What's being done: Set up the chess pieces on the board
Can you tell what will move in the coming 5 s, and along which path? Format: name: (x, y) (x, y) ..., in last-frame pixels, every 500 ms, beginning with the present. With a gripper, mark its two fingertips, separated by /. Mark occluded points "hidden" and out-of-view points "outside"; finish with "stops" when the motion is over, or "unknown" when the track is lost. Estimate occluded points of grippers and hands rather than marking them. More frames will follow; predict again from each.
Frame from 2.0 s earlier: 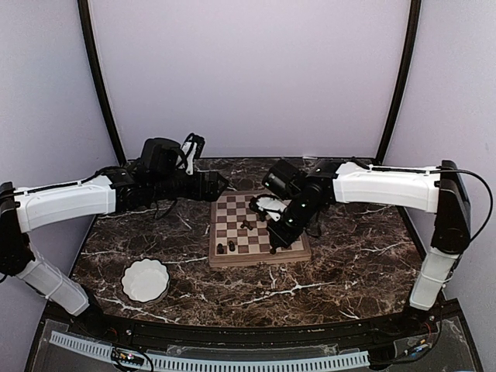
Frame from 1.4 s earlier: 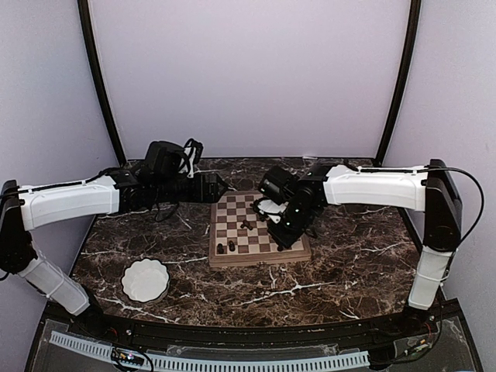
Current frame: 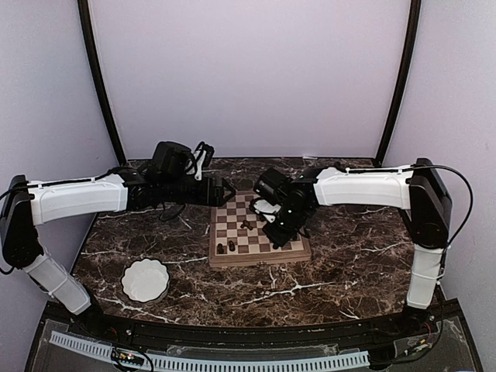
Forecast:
dark pawn: hidden hidden (294, 220) (294, 220) (290, 218) (290, 213) (293, 209) (302, 209) (308, 209) (300, 198) (287, 189)
dark chess piece with tan base: hidden hidden (272, 221) (272, 221) (272, 221) (275, 218) (278, 215) (279, 213) (281, 210) (278, 198) (274, 191)
robot's left gripper: (213, 191)/(235, 192) (214, 191)/(236, 193) (231, 196)/(246, 198) (239, 202)/(253, 204) (249, 205)/(262, 208) (256, 212)/(268, 218) (270, 214)/(278, 220) (276, 211)/(286, 218) (275, 212)/(279, 215) (278, 198)/(282, 200) (270, 193)/(273, 195)
robot's right gripper: (275, 241)/(278, 238) (272, 244)/(279, 238) (292, 201)/(301, 198) (300, 215)/(307, 213) (296, 219)/(304, 218) (287, 217)/(293, 218) (295, 207)/(303, 208) (307, 211)/(315, 211) (307, 210)/(315, 211) (305, 204)/(313, 205) (285, 186)/(293, 193)

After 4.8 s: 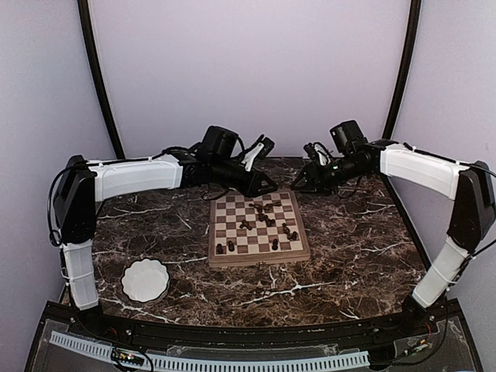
dark pawn: (292, 188) (279, 190) (277, 193) (277, 195) (276, 199) (277, 202) (276, 212) (279, 225) (282, 230) (274, 231) (273, 234)
dark chess piece with tan base: (275, 188) (272, 196) (274, 197) (275, 200) (273, 206) (268, 207) (246, 205) (242, 199) stops
robot's left gripper: (273, 186)/(276, 188) (270, 197)/(273, 199) (273, 196)/(275, 198) (273, 198)/(275, 201) (268, 205)/(274, 210) (268, 208)/(270, 210) (241, 208)/(244, 209) (238, 204)/(241, 206) stops
robot's right gripper: (292, 188)/(301, 192) (278, 186)/(283, 194) (277, 191)/(280, 195) (277, 192)/(278, 193) (277, 194)/(278, 196) (279, 196)/(280, 197) (274, 213)/(276, 212) (282, 227)/(285, 226) (279, 230)/(281, 229) (271, 230)/(273, 229) (270, 233)/(272, 232)

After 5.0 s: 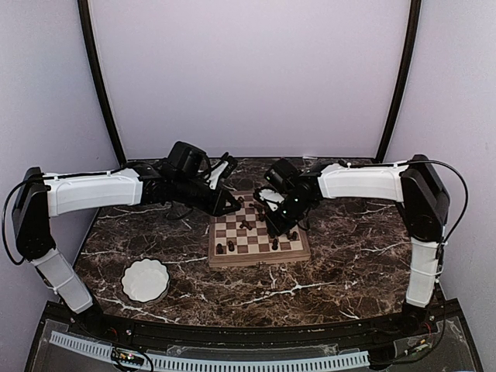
dark chess piece with tan base: (240, 201) (240, 201) (240, 201) (241, 201) (248, 206) (255, 221) (252, 239) (253, 248) (254, 250) (260, 243) (281, 208)
robot's left gripper: (236, 206)/(239, 207) (236, 206)/(239, 207) (236, 206)/(239, 207) (237, 207)/(239, 208) (244, 210)/(247, 211) (254, 221)/(255, 222) (247, 244)/(248, 244) (248, 252)/(249, 252) (248, 255)/(248, 254) (245, 239)/(248, 238) (259, 184)/(267, 183)
robot's right gripper: (270, 233)/(272, 232) (268, 237)/(273, 234) (267, 231)/(275, 226) (277, 225)/(286, 220) (274, 206)/(282, 203) (273, 221)/(278, 212) (262, 246)/(267, 232) (256, 255)/(259, 240) (254, 257)/(255, 251) (266, 248)/(267, 244) (291, 198)/(293, 196)

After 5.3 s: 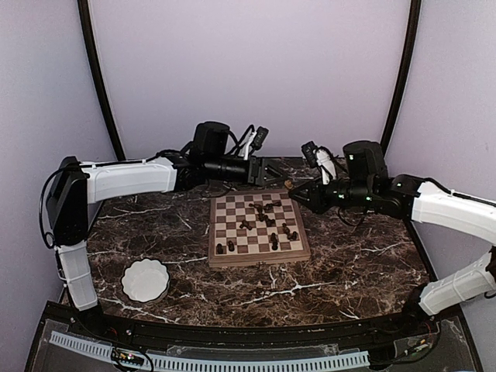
dark chess piece with tan base: (290, 187) (289, 188) (289, 191) (288, 192) (288, 193) (295, 208) (294, 234) (288, 239) (284, 245) stops
robot's left gripper: (280, 179)/(287, 178) (282, 181)/(288, 180) (285, 184)/(290, 183) (284, 183)/(287, 182) (285, 188)/(286, 187) (293, 197)/(295, 198) (294, 227)/(296, 230) (289, 232)/(291, 235) (288, 240)/(290, 243) stops
robot's right gripper: (291, 193)/(293, 191) (290, 195)/(292, 194) (289, 196)/(292, 195) (287, 194)/(290, 193) (285, 195)/(289, 194) (332, 188)/(349, 188) (330, 204)/(348, 206) stops

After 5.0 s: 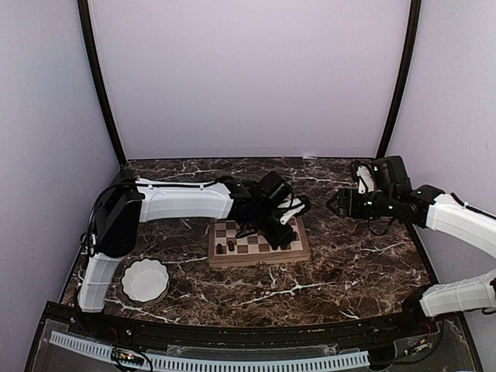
robot's left gripper: (287, 238)/(290, 242) (286, 237)/(291, 242) (285, 220)/(292, 227) (242, 214)/(250, 217) (245, 213)/(253, 214) (245, 214)/(253, 216) (250, 220)/(257, 221) (255, 226)/(261, 226) (261, 234)/(267, 234) stops
robot's right gripper: (327, 204)/(345, 206) (327, 204)/(345, 206) (325, 206)/(337, 206) (291, 244)/(298, 237) (280, 242)/(287, 233) (279, 248)/(287, 239) (280, 256)/(287, 247) (283, 252)/(286, 247) (286, 253)/(288, 251) (288, 250)/(289, 248) (297, 244)/(298, 242)

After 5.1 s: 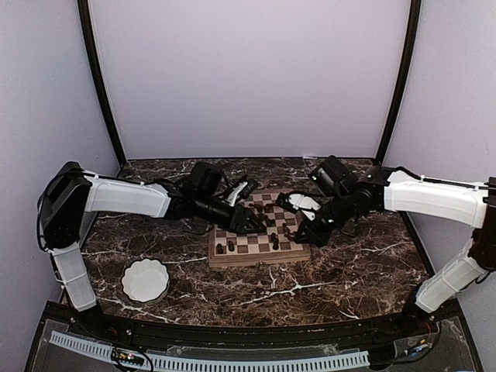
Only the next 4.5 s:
dark chess piece with tan base: (291, 236) (279, 226) (281, 222) (276, 198) (272, 188) (271, 194) (268, 190) (271, 197) (283, 218) (291, 235)
robot's left gripper: (259, 229)/(265, 230) (272, 218)/(275, 218) (276, 222)/(277, 221) (275, 212)/(276, 211) (270, 187)/(270, 185) (269, 194)/(268, 191) (266, 191)/(265, 188) (265, 191)/(263, 188) (233, 163)/(244, 153) (174, 168)/(203, 165)
robot's right gripper: (296, 241)/(297, 239) (283, 230)/(284, 229) (282, 228)/(283, 226) (283, 224)/(289, 215) (289, 184)/(295, 181) (273, 186)/(277, 184) (270, 194)/(274, 191) (268, 193)/(270, 192) (281, 202)/(282, 201) (295, 238)/(296, 237)

